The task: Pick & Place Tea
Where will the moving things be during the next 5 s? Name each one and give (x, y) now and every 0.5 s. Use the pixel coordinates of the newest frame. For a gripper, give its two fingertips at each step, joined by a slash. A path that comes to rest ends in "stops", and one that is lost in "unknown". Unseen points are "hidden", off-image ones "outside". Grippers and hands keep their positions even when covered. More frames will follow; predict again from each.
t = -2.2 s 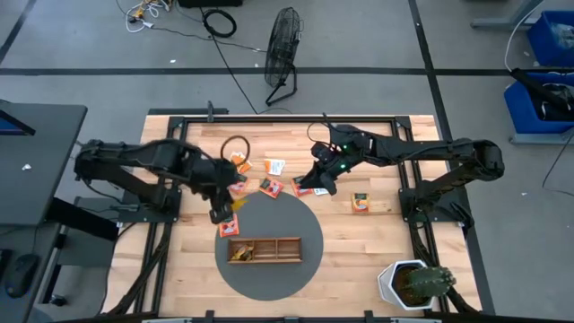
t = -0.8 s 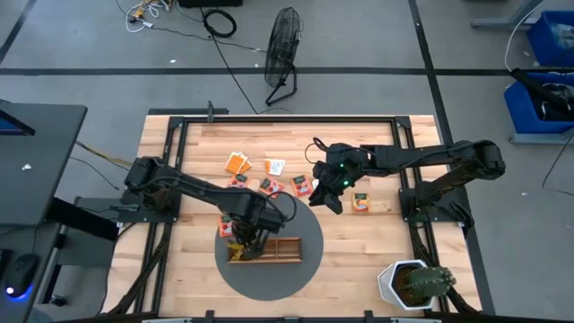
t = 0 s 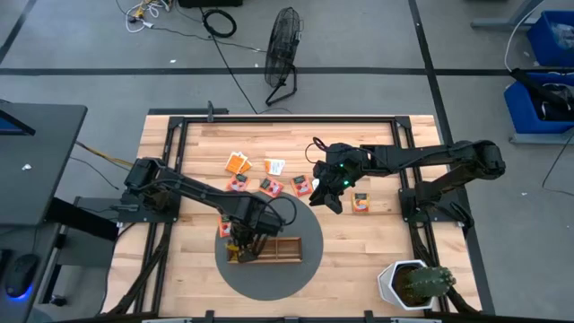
robot's left gripper: (241, 243)/(241, 243) (241, 243)/(241, 243) (241, 241)/(241, 243) (239, 237)/(240, 245) (235, 220)/(235, 234) (251, 170)/(255, 184) (258, 153)/(261, 167) (265, 148)/(268, 163) (266, 143)/(271, 157) stops
robot's right gripper: (310, 205)/(310, 200) (311, 205)/(311, 200) (312, 206)/(312, 201) (314, 207)/(314, 202) (320, 202)/(321, 198) (341, 175)/(345, 170) (361, 164)/(367, 161) (368, 184)/(375, 183) (360, 199)/(373, 197) (359, 206)/(368, 205) (361, 204)/(361, 204)

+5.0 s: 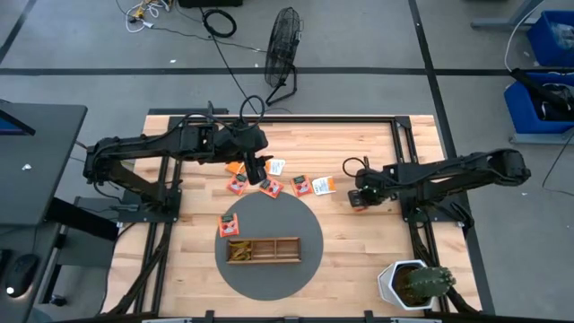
yellow tea bag: (358, 201) (326, 186) (307, 182) (299, 183) (298, 181) (297, 179) (297, 177) (271, 184) (246, 199) (245, 213) (244, 226)
robot's left gripper: (267, 143)/(272, 157) (275, 143)/(277, 158) (293, 155)/(288, 170) (296, 166)/(289, 181) (298, 174)/(293, 183) (295, 176)/(295, 176) (289, 168)/(289, 168) (259, 184)/(259, 184) (234, 200)/(234, 200) (230, 222)/(230, 222) (225, 246)/(225, 246)
robot's right gripper: (361, 204)/(361, 204) (327, 186)/(327, 186) (312, 184)/(312, 184) (301, 185)/(301, 185) (300, 184)/(300, 184) (301, 185)/(301, 185) (303, 179)/(302, 178) (305, 179)/(304, 176) (303, 176)/(305, 170) (309, 189)/(311, 182) (311, 202)/(312, 193)

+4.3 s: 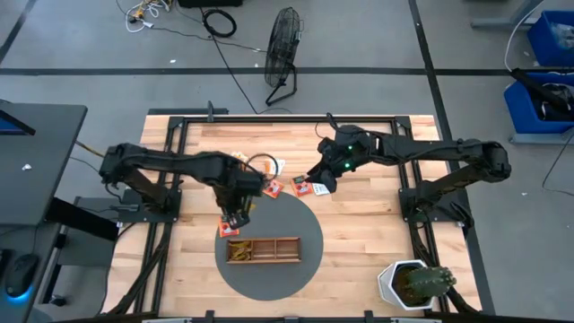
yellow tea bag: (245, 208) (244, 221) (244, 233) (243, 243) stops
robot's left gripper: (233, 212)/(233, 212) (226, 237)/(227, 237) (227, 247)/(227, 247) (229, 243)/(229, 243) (227, 242)/(227, 242) (229, 240)/(229, 243) (233, 237)/(232, 245) (239, 183)/(241, 192) (237, 133)/(243, 139) (236, 147)/(241, 153) (224, 158)/(230, 162)
robot's right gripper: (306, 181)/(308, 175) (310, 198)/(311, 189) (310, 202)/(311, 193) (310, 202)/(311, 193) (310, 202)/(311, 193) (310, 202)/(312, 193) (313, 202)/(315, 193) (312, 179)/(315, 172) (308, 174)/(313, 169) stops

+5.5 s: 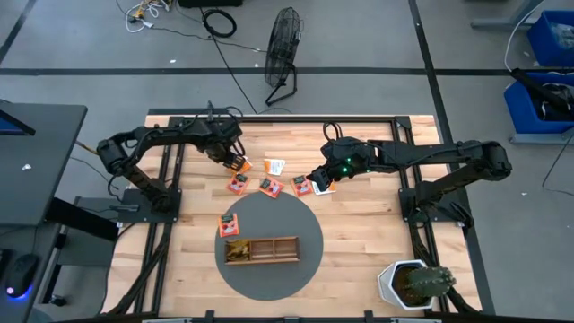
orange and white tea bag: (235, 162) (236, 161) (239, 158) (241, 155) (242, 154) (244, 154) (245, 154) (247, 157) (248, 159) (262, 154) (274, 199)
robot's left gripper: (225, 162)/(231, 165) (226, 167)/(231, 170) (229, 168)/(230, 168) (230, 159)/(230, 159) (240, 160)/(240, 160) (240, 155)/(240, 155) (241, 156)/(241, 156) (244, 159)/(244, 159) (244, 160)/(244, 160) (239, 154)/(242, 158) (232, 143)/(238, 148)
robot's right gripper: (307, 177)/(312, 173) (307, 177)/(312, 173) (307, 177)/(312, 173) (300, 171)/(305, 167) (282, 153)/(286, 149) (262, 144)/(268, 139) (251, 148)/(257, 143) (248, 155)/(253, 151) (250, 156)/(250, 156) (263, 149)/(263, 149) (277, 198)/(277, 198)

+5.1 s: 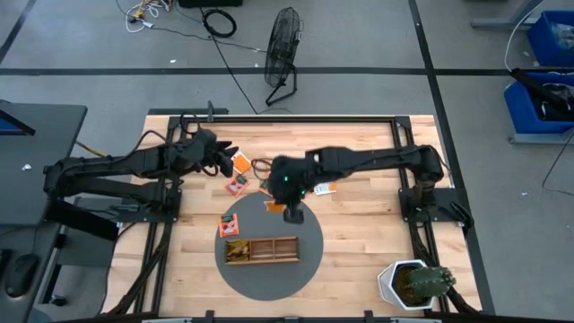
orange and white tea bag: (275, 206) hidden hidden hidden hidden hidden (285, 257) stops
robot's left gripper: (232, 143)/(238, 148) (234, 152)/(239, 157) (239, 171)/(243, 175) (240, 181)/(243, 186) (241, 181)/(243, 186) (242, 180)/(244, 185) (242, 180)/(244, 185) (242, 179)/(244, 185) (242, 173)/(244, 180) (242, 172)/(244, 179) (246, 167)/(248, 172)
robot's right gripper: (277, 203)/(277, 203) (278, 225)/(278, 225) (284, 241)/(284, 241) (284, 249)/(284, 249) (284, 254)/(284, 254) (285, 256)/(285, 255) (287, 262)/(286, 253) (305, 207)/(309, 194) (321, 172)/(330, 165) (326, 184)/(335, 179) (329, 186)/(332, 183)

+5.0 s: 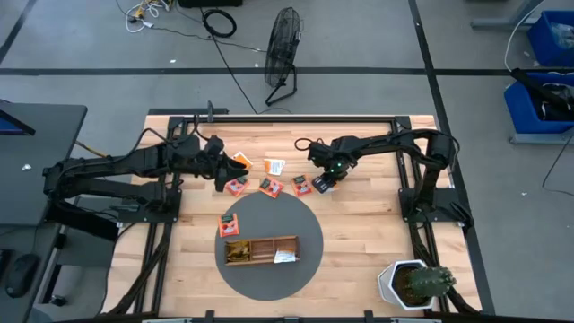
orange and white tea bag: (326, 185) (321, 181) (297, 183) (277, 194) (273, 200) (273, 202) (273, 202) (273, 201) (271, 199) (269, 198) (267, 194)
robot's left gripper: (246, 167)/(248, 172) (248, 164)/(250, 172) (252, 170)/(251, 182) (253, 184)/(250, 195) (263, 193)/(258, 203) (266, 189)/(262, 200) (267, 193)/(264, 202) (266, 198)/(265, 198) (263, 198)/(263, 198) (262, 194)/(262, 194) (260, 188)/(260, 188)
robot's right gripper: (329, 186)/(332, 183) (323, 179)/(323, 179) (295, 181)/(295, 181) (279, 195)/(279, 195) (274, 203)/(274, 203) (275, 205)/(275, 205) (274, 204)/(274, 204) (273, 203)/(274, 203) (271, 196)/(275, 195) (271, 184)/(275, 179) (266, 183)/(269, 176)

